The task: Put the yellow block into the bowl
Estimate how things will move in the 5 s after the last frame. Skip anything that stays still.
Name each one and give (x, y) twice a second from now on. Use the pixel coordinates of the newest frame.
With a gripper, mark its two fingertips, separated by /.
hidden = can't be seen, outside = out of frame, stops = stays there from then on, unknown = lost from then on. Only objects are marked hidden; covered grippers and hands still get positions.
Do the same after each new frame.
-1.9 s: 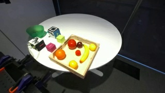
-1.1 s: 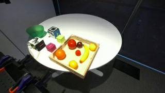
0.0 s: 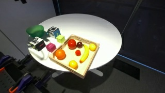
gripper: (24, 4)/(17, 1) (37, 9)/(28, 6) (44, 16)/(35, 13) (45, 17)/(36, 14) (47, 19)/(39, 15) (52, 25)/(45, 21) (57, 31)/(51, 26) (59, 36)/(54, 30) (56, 37)/(51, 32) (55, 38)/(50, 33) (57, 41)/(52, 35)

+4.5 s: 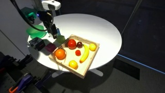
gripper: (55, 38)/(50, 33) (57, 41)/(52, 35) (54, 41)/(49, 35) (57, 39)/(50, 35) (61, 37)/(53, 34) (63, 37)/(55, 34) (64, 37)/(56, 34) (64, 37)/(57, 35) (65, 38)/(57, 36) (63, 39)/(59, 37) (62, 37)/(59, 36)

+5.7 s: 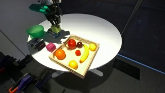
yellow block: (56, 28) (50, 27) (43, 26) (37, 24) (36, 26) (35, 28) (36, 30) (36, 32) stops
gripper: (58, 28)/(54, 26) (50, 23)/(46, 22) (42, 23)/(37, 22) (40, 23)/(35, 22) (38, 25)/(33, 24) (38, 26)/(33, 25) (39, 27)/(31, 25) (41, 27)/(32, 25) (47, 27)/(39, 25) (49, 24)/(42, 21) (46, 17)/(39, 15)

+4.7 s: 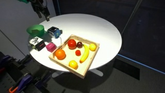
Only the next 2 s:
gripper: (48, 21)/(41, 18) (43, 15)/(36, 12) (37, 9)/(30, 7) (32, 6)/(24, 4) (29, 5)/(21, 2)

